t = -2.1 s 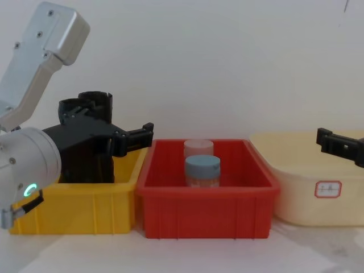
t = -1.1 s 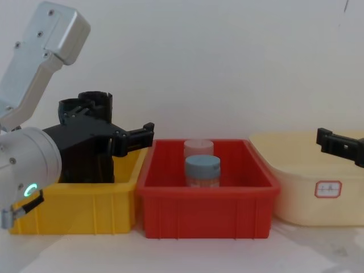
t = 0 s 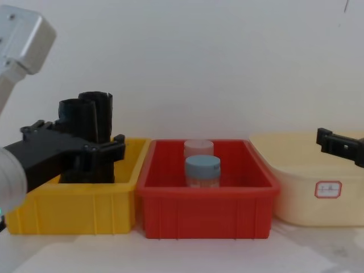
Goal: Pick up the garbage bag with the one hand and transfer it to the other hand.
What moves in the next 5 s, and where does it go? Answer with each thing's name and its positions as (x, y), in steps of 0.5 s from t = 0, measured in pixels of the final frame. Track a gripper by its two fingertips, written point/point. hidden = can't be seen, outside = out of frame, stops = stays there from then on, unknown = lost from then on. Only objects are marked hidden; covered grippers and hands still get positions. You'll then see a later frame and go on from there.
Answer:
black garbage bag roll: (80, 156) (80, 156) (80, 156) (80, 156) (82, 155) (83, 155) (94, 141) (110, 119) (154, 83) (209, 61) (268, 54)
robot's left gripper: (70, 122)/(123, 140) (48, 126)/(103, 142) (46, 126)/(99, 138) (50, 124)/(102, 134) (60, 124)/(109, 134) (74, 123)/(109, 131) (86, 119)/(110, 125) (110, 86)/(132, 93) (157, 49)/(177, 56) (211, 25)/(232, 31) (275, 9)/(297, 13)
robot's right gripper: (318, 134)/outside (318, 134)/outside (318, 134)/outside (318, 134)/outside (318, 134)/outside (318, 134)/outside (318, 134)/outside (318, 134)/outside (318, 134)/outside (316, 126)/outside (316, 125)/outside

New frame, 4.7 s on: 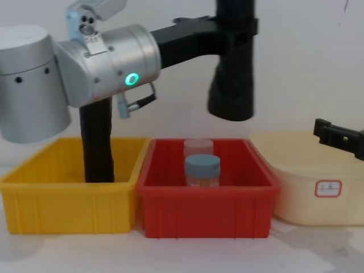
black garbage bag roll: (234, 56) (290, 52) (306, 54) (307, 55) stops
robot's left gripper: (237, 17)/(258, 23) (292, 9)/(315, 12) (305, 11)/(329, 12) (305, 13)/(330, 14) (305, 14)/(329, 15) (305, 14)/(329, 14) (305, 14)/(329, 15) (305, 14)/(329, 15) (305, 14)/(329, 15) (305, 14)/(329, 15) (299, 14)/(338, 15)
robot's right gripper: (316, 125)/outside (316, 125)/outside (318, 126)/outside (319, 120)/outside (309, 108)/(362, 95) (290, 108)/(342, 89) (282, 101)/(333, 82) (284, 91)/(334, 72) (282, 95)/(321, 80) (286, 96)/(310, 86) (287, 94)/(311, 85)

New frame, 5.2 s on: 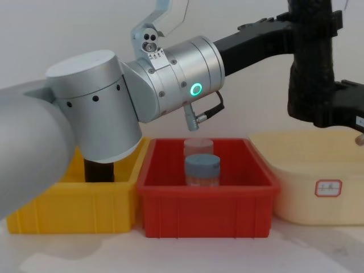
black garbage bag roll: (311, 55) (338, 56) (363, 65) (363, 148) hidden hidden hidden hidden hidden hidden hidden
robot's left gripper: (294, 14)/(343, 15) (292, 14)/(344, 15) (292, 14)/(344, 15) (292, 14)/(344, 16) (276, 17)/(328, 21) (235, 26)/(286, 34) (186, 39)/(237, 51) (128, 50)/(180, 66) (103, 53)/(157, 71) (96, 54)/(150, 72) (94, 54)/(148, 72)
robot's right gripper: (291, 92)/(316, 83) (316, 92)/(341, 85) (352, 98)/outside outside (357, 103)/outside (330, 100)/outside (296, 101)/(340, 91) (263, 112)/(306, 100) (234, 135)/(277, 117) (213, 148)/(255, 127) (195, 156)/(236, 134)

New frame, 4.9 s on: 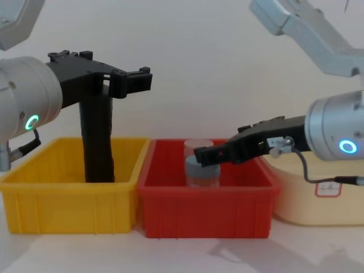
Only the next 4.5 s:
blue-lidded toothpick jar: (202, 184) (202, 184) (202, 184) (204, 184) (208, 177) (212, 137) (246, 91) (295, 95) (299, 125) (291, 163)
robot's right gripper: (198, 155)/(239, 133) (187, 159)/(227, 137) (185, 168)/(223, 147) (185, 176)/(221, 158) (190, 169)/(215, 157) (194, 124)/(221, 117) (230, 76)/(258, 72) (280, 78)/(309, 73) (301, 97)/(343, 87) (302, 97)/(348, 91)

